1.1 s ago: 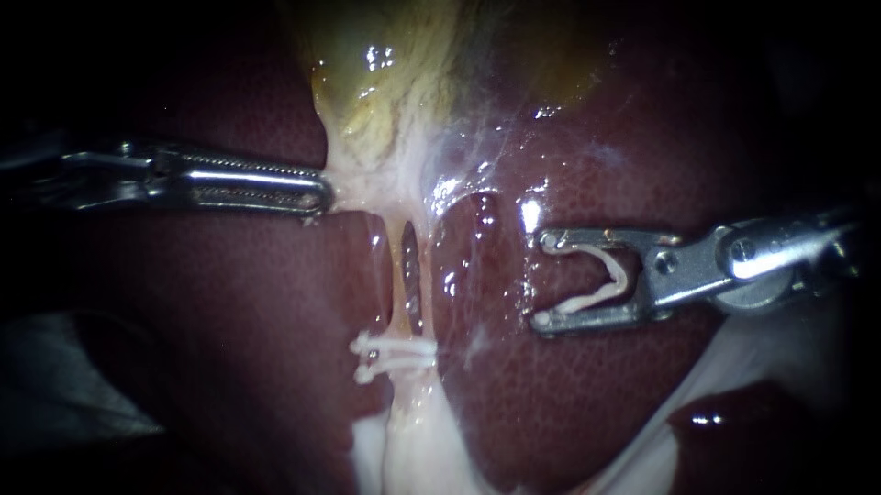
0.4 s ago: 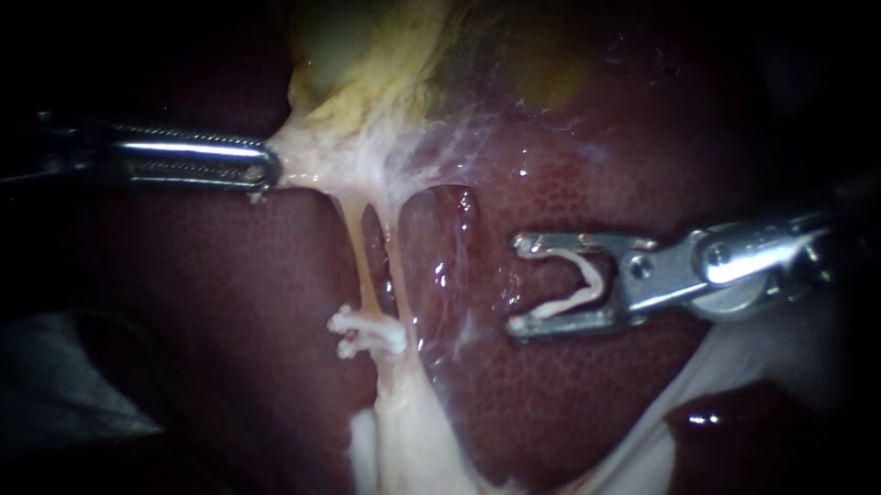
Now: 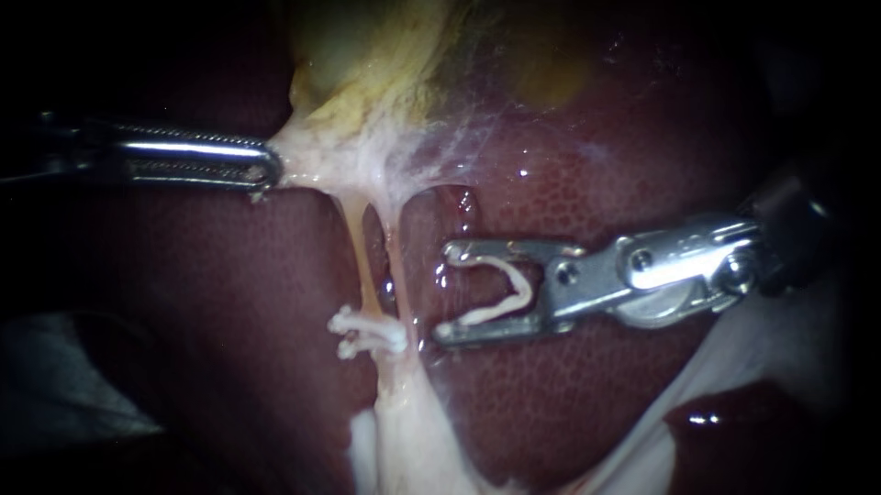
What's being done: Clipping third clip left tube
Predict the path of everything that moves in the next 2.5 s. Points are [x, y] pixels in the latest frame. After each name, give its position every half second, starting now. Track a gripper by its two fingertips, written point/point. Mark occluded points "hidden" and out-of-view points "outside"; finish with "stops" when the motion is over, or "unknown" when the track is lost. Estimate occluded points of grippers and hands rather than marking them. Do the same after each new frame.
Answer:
white surgical clip: [487, 293] [415, 286] [379, 274] [362, 264] [359, 251] [356, 237]
right gripper: [445, 252]/[435, 334] [377, 249]/[365, 326] [339, 240]/[332, 313] [316, 236]/[314, 299] [311, 232]/[309, 275] [306, 228]/[304, 251]

